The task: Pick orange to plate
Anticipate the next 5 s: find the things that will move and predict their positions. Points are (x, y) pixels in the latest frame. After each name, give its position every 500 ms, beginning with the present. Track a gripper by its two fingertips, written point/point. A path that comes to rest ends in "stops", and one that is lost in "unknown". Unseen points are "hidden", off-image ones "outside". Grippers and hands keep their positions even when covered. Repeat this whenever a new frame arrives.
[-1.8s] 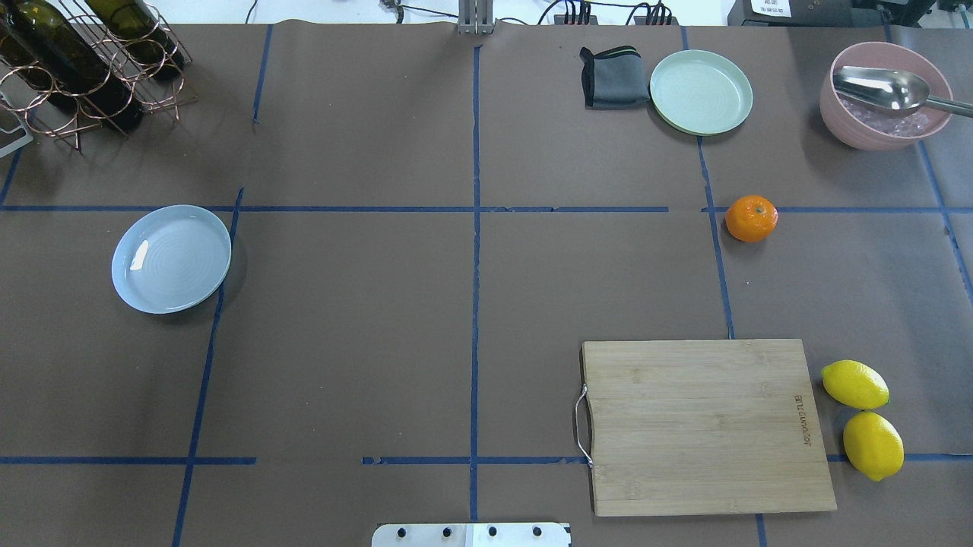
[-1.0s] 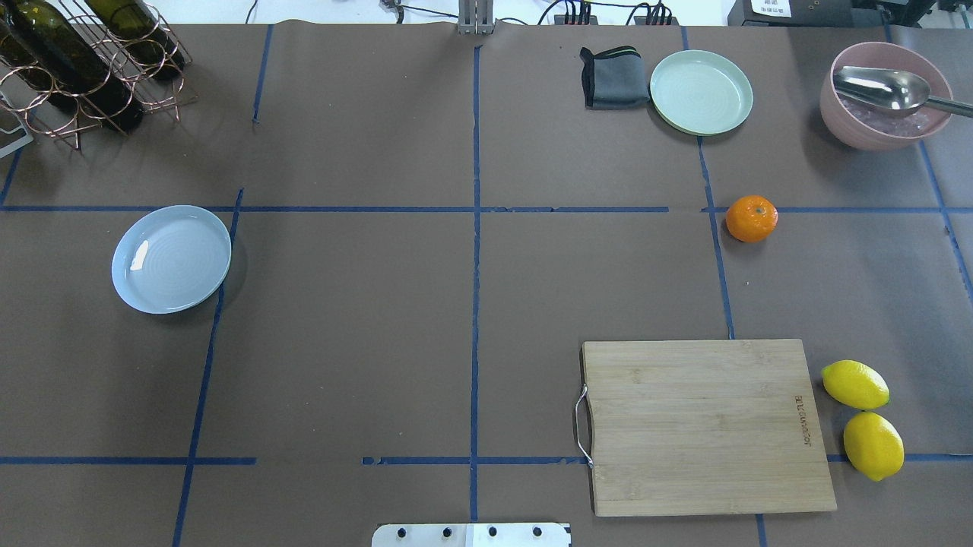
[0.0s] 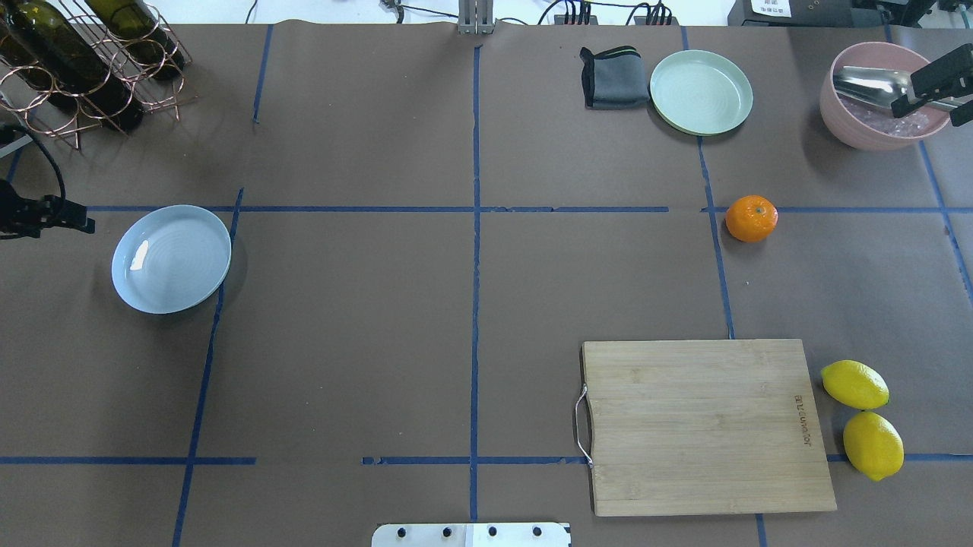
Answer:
light blue plate: (172, 260) (172, 260) (172, 260) (174, 259) (191, 243) (287, 208) (403, 174) (461, 210) (480, 234) stops
robot's left gripper: (34, 230)/(86, 226) (78, 247)/(122, 242) (98, 255)/(138, 251) (113, 258)/(136, 256) (134, 256)/(136, 255) (196, 171)/(198, 170) (344, 190)/(345, 189) (410, 231)/(412, 231) (399, 240)/(422, 230) (309, 189)/(358, 179) (221, 143)/(276, 142)
robot's right gripper: (896, 113)/(951, 120) (882, 104)/(936, 115) (881, 103)/(936, 114) (881, 103)/(935, 113) (880, 103)/(934, 114) (864, 114)/(918, 124) (851, 110)/(905, 121) (842, 110)/(897, 122) (837, 111)/(893, 123) (780, 149)/(837, 155) (730, 181)/(784, 182)

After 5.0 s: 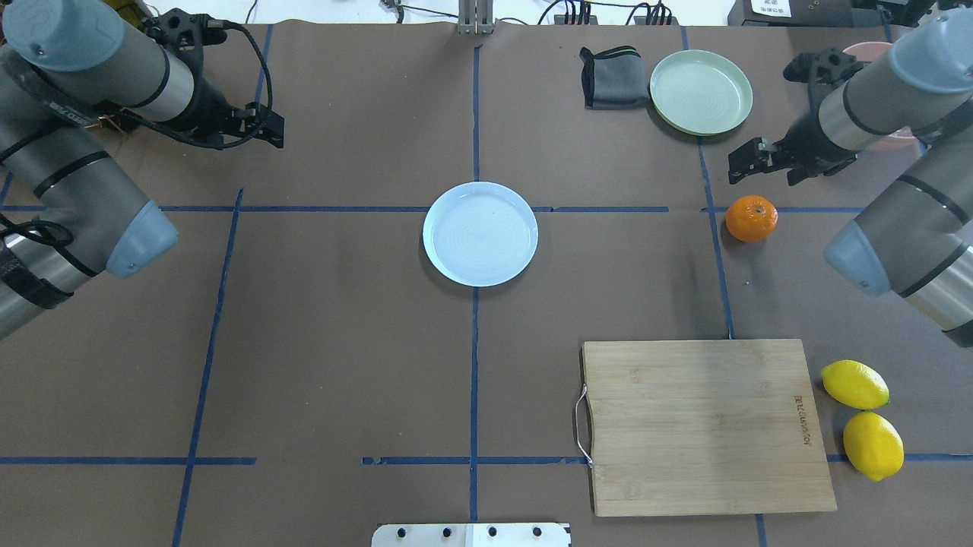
orange: (751, 219) (751, 219) (751, 219) (751, 219) (748, 221) (744, 211) (698, 174) (584, 165) (513, 176) (483, 190) (480, 195)
robot's left gripper: (225, 144)/(279, 143) (206, 145)/(262, 145) (204, 147)/(259, 147) (204, 147)/(259, 147) (204, 147)/(259, 147) (204, 148)/(259, 147) (201, 148)/(256, 147) (195, 154)/(251, 153) (190, 161)/(245, 160) stops
robot's right gripper: (734, 179)/(788, 180) (723, 199)/(773, 191) (729, 208)/(777, 196) (720, 210)/(768, 198) (715, 215)/(761, 203) (719, 210)/(754, 202) (677, 159)/(714, 157) (560, 149)/(598, 156) (490, 158)/(528, 165) (466, 173)/(504, 179) (458, 170)/(511, 179)

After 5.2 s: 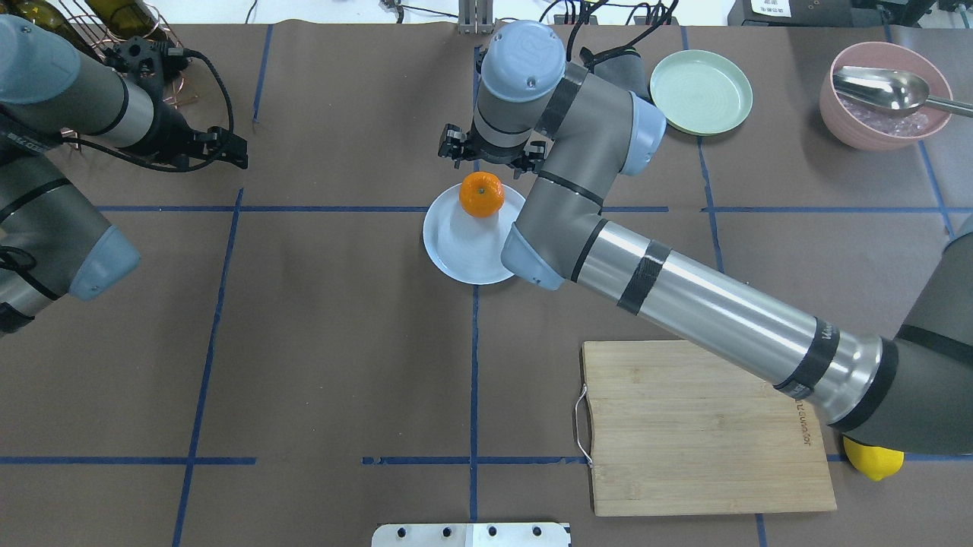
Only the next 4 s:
robot's left gripper: (187, 163)/(241, 163) (185, 154)/(239, 153) (88, 140)/(142, 150) outside outside outside outside outside outside
robot's right gripper: (463, 163)/(516, 173) (547, 127)/(603, 134) (710, 101)/(766, 100) (897, 112)/(952, 95) outside outside outside outside outside

